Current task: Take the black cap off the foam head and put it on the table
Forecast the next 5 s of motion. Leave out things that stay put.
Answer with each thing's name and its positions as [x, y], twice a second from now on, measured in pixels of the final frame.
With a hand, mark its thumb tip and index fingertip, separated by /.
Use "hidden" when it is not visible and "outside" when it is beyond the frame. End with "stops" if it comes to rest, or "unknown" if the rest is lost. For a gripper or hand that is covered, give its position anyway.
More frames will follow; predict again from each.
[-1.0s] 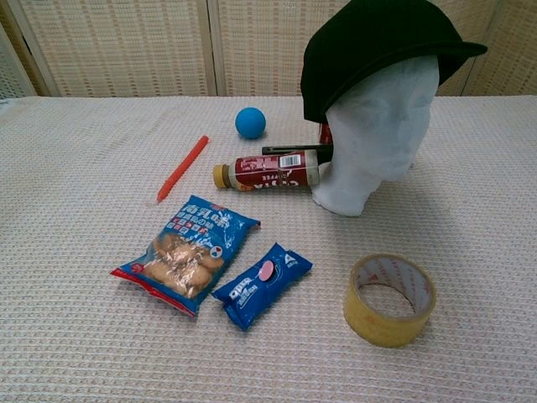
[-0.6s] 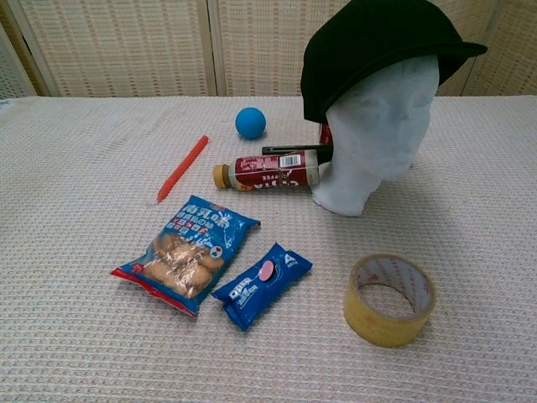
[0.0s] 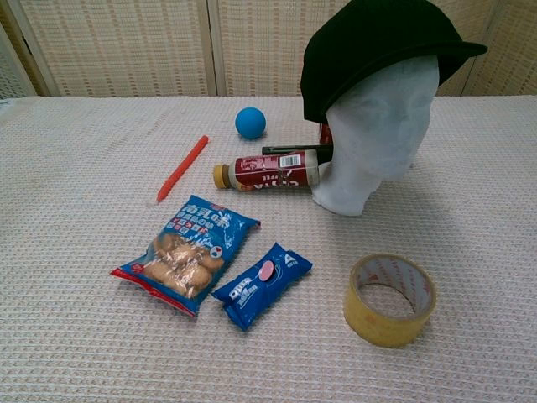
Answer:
black cap: [383, 50] [383, 50] [383, 50] [389, 55] [401, 38] [409, 17] [453, 18] [495, 91] [505, 153] [502, 187] [503, 200]
black robot hand: outside [514, 105]/[464, 2] [426, 97]/[408, 35] [400, 73]/[401, 35] [417, 39]/[411, 7] outside outside outside outside [521, 123]/[508, 88] outside

